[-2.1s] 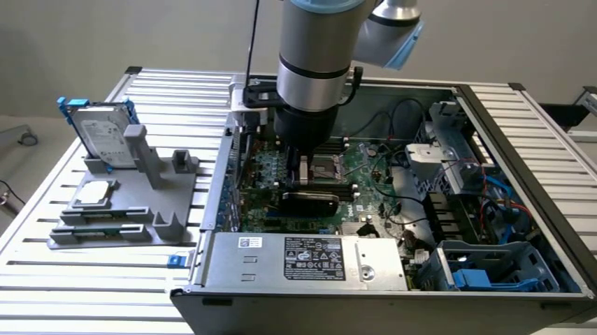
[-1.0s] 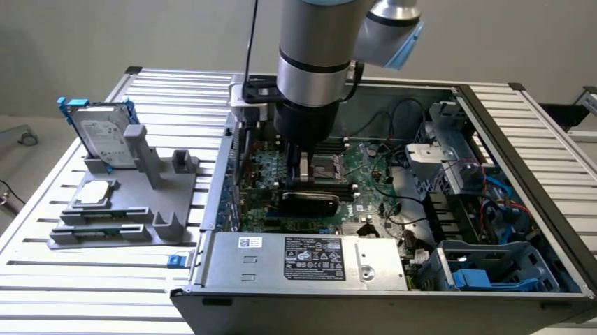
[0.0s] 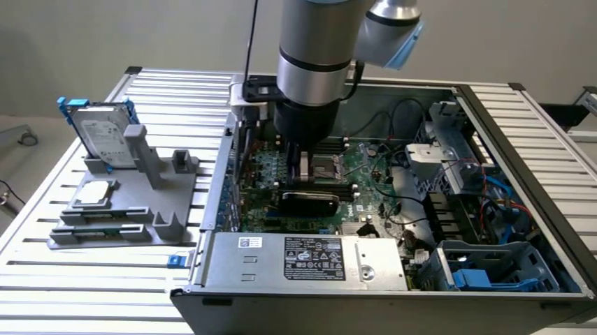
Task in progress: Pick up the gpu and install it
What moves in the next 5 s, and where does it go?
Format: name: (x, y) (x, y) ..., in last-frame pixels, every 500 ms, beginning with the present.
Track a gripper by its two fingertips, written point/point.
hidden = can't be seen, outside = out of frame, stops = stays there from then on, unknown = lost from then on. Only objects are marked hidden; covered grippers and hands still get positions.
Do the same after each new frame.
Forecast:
gripper: (292, 185)/(292, 185) (292, 186)/(292, 187) (292, 187)/(292, 187) (292, 188)/(292, 188) (291, 189)/(291, 189) (291, 190)/(291, 190) (292, 185)/(292, 185) (291, 181)/(291, 181) (280, 180)/(280, 181) (269, 180)/(269, 180) (260, 179)/(260, 179)

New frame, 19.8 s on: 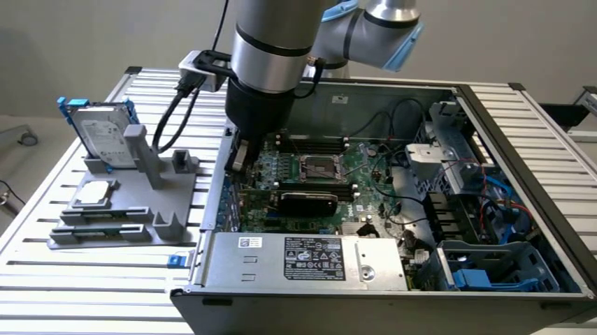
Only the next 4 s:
gripper: (241, 179)/(241, 180) (241, 180)/(241, 180) (241, 180)/(241, 180) (243, 175)/(242, 176) (247, 174)/(247, 175) (256, 175)/(256, 175) (266, 176)/(266, 177) (275, 176)/(275, 177) (282, 175)/(282, 175)

